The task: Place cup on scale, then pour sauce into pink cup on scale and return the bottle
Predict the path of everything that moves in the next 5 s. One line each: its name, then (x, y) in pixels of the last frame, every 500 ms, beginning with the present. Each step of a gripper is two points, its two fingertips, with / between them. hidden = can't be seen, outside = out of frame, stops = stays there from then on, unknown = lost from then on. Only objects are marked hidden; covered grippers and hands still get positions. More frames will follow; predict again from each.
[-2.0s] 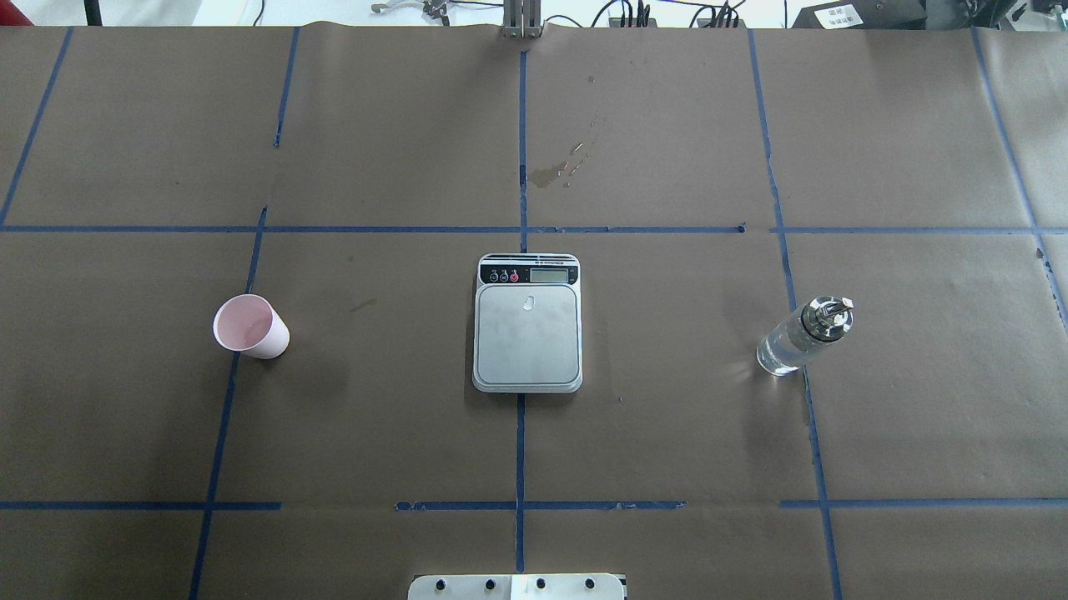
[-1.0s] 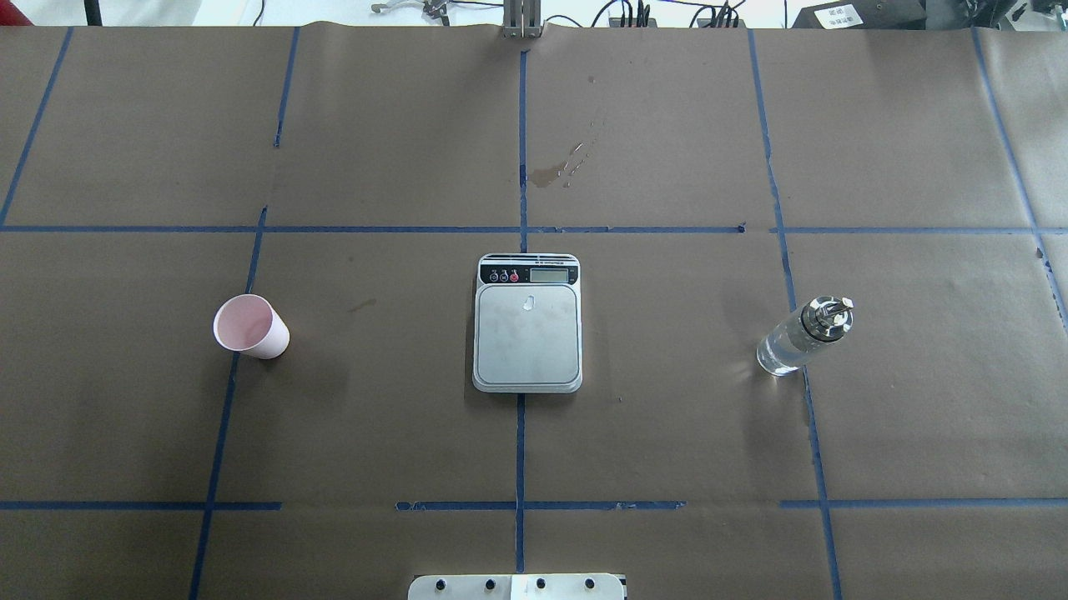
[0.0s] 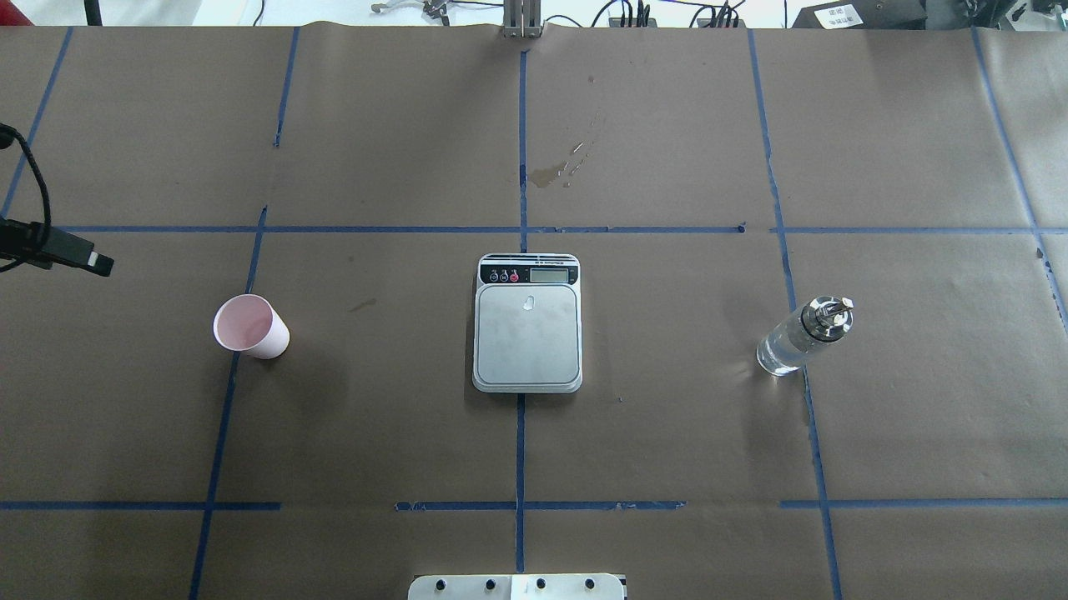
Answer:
pink cup: (252, 327) (252, 327) (252, 327) (254, 327) (277, 322) (398, 278) (508, 285) (527, 299) (528, 307) stops
robot's left gripper: (54, 262)/(109, 268) (146, 308)/(204, 303) (177, 324)/(234, 320) (196, 338)/(242, 335) (243, 331)/(245, 330) (365, 274)/(367, 273) (485, 291)/(487, 290) (499, 304)/(501, 304) (499, 313)/(501, 313) (493, 317)/(508, 312) (487, 290)/(523, 278)
robot's right gripper: outside outside outside outside outside outside outside outside outside outside (1042, 256)/outside

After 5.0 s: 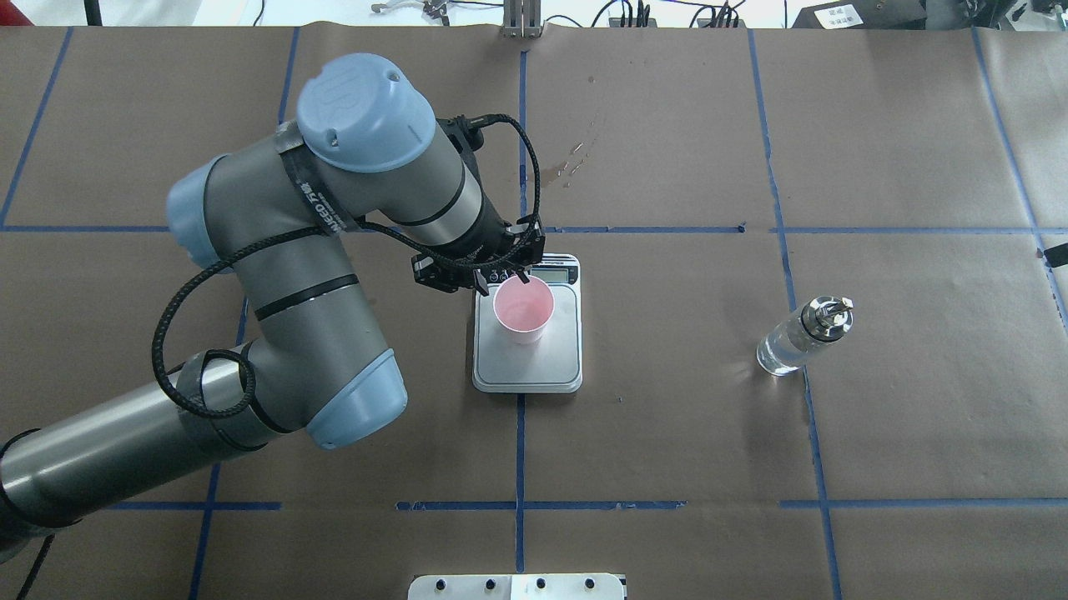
robot's left gripper: (486, 287)/(522, 276) (447, 262)/(482, 249) (404, 247)/(440, 236) (372, 224)/(408, 215) (259, 190)/(296, 195) (178, 169)/(216, 181) (127, 153)/(166, 168) (119, 146)/(159, 162) (115, 144)/(155, 160) stops
robot's right gripper: (1040, 256)/outside (951, 268)/(991, 257) (862, 339)/(903, 328) (790, 407)/(837, 391) (770, 403)/(825, 389) (778, 392)/(842, 378) (771, 381)/(835, 371) (774, 368)/(837, 360) (779, 351)/(842, 346) (773, 349)/(836, 344) (763, 341)/(826, 336)

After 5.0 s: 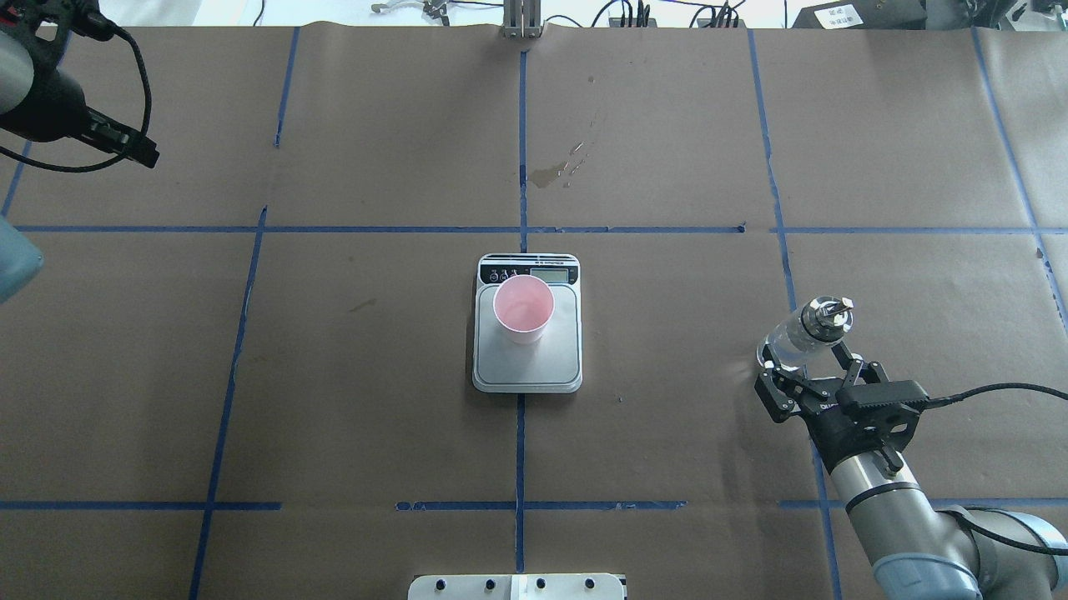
clear glass bottle with metal spout: (804, 335) (805, 335) (807, 333) (802, 328) (797, 323) (773, 301) (714, 271) (665, 264) (663, 270) stops
robot's left gripper: (110, 142)/(151, 158) (105, 139)/(147, 156) (105, 138)/(147, 155) (103, 137)/(145, 154) (101, 133)/(143, 150) (102, 134)/(145, 150) (103, 142)/(145, 157) (103, 151)/(144, 166) (103, 160)/(144, 174) (102, 167)/(142, 181) (105, 170)/(145, 184)
robot's right gripper: (763, 341)/(826, 335) (763, 333)/(827, 327) (764, 321)/(828, 316) (752, 315)/(810, 310) (757, 307)/(802, 301) (741, 285)/(788, 277) (687, 261)/(736, 249) (642, 256)/(687, 238) (644, 263)/(680, 237) (640, 273)/(665, 242) (646, 265)/(665, 233)

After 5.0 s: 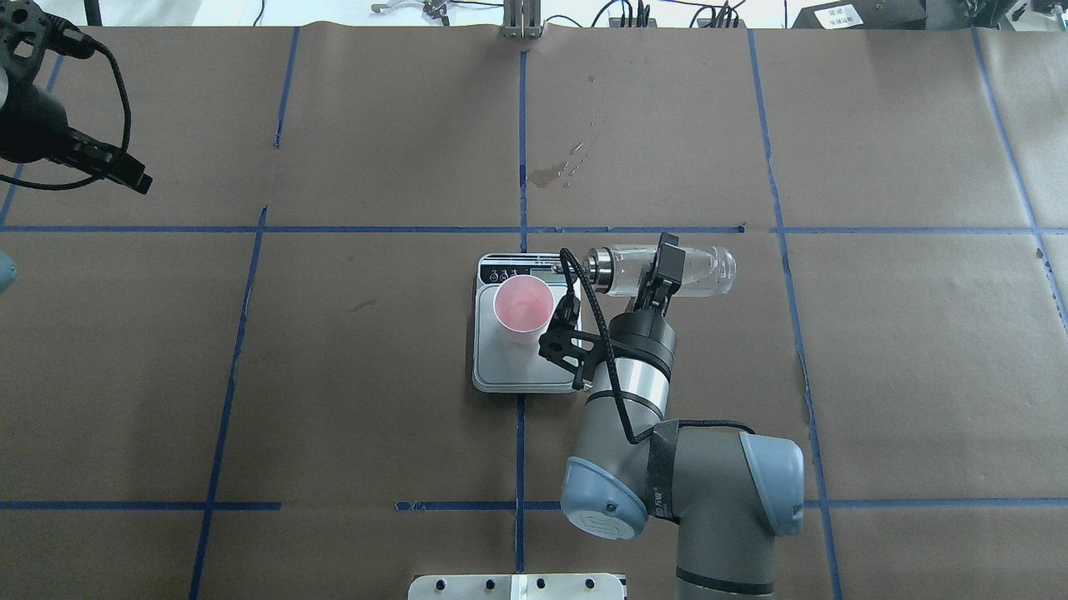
clear glass bottle with metal spout: (656, 270) (649, 263) (642, 257) (641, 252) (643, 246) (646, 249) (648, 260) (651, 271) (686, 279) (758, 283) (796, 293)
robot's right gripper: (646, 265)/(664, 233) (635, 257)/(647, 225) (637, 252)/(642, 220) (639, 246)/(639, 214) (640, 242)/(640, 209) (645, 236)/(651, 202) (637, 252)/(661, 223) (616, 269)/(660, 253) (649, 264)/(699, 262) (720, 268)/(768, 273) (761, 278)/(808, 284)

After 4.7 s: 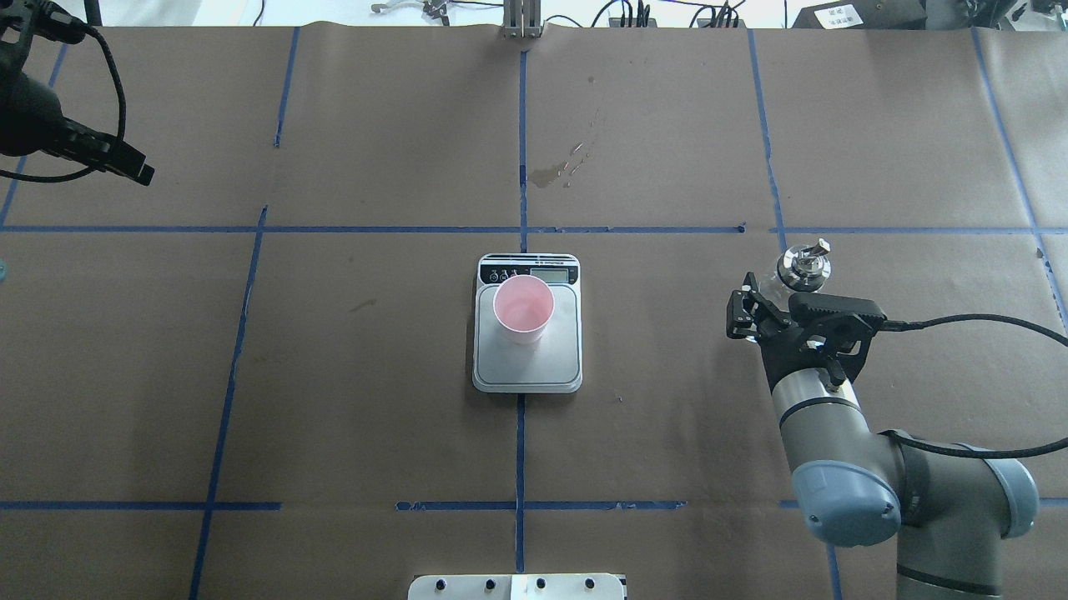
clear glass bottle with metal spout: (788, 288) (804, 297) (807, 301) (808, 304) (807, 305) (804, 308) (803, 313) stops
robot's right gripper: (748, 273)/(794, 279) (767, 281)/(813, 287) (770, 285)/(816, 291) (771, 288)/(817, 293) (771, 290)/(817, 295) (768, 291)/(814, 296) (759, 297)/(822, 303) (758, 306)/(823, 313) (764, 328)/(828, 333) (767, 358)/(832, 360) (798, 401)/(864, 400)

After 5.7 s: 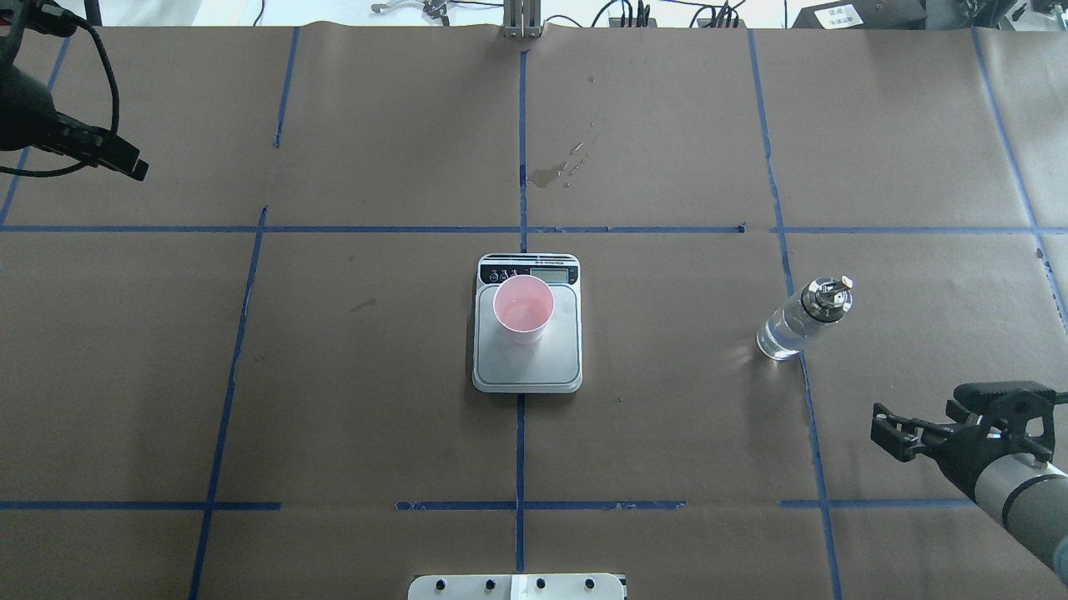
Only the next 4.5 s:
robot's left gripper: (98, 158)/(141, 171) (96, 163)/(138, 176) (50, 163)/(90, 181) outside outside outside outside outside outside outside
robot's right gripper: (871, 402)/(938, 399) (932, 363)/(1000, 355) (1013, 325)/outside (1056, 272)/outside outside outside outside outside outside outside

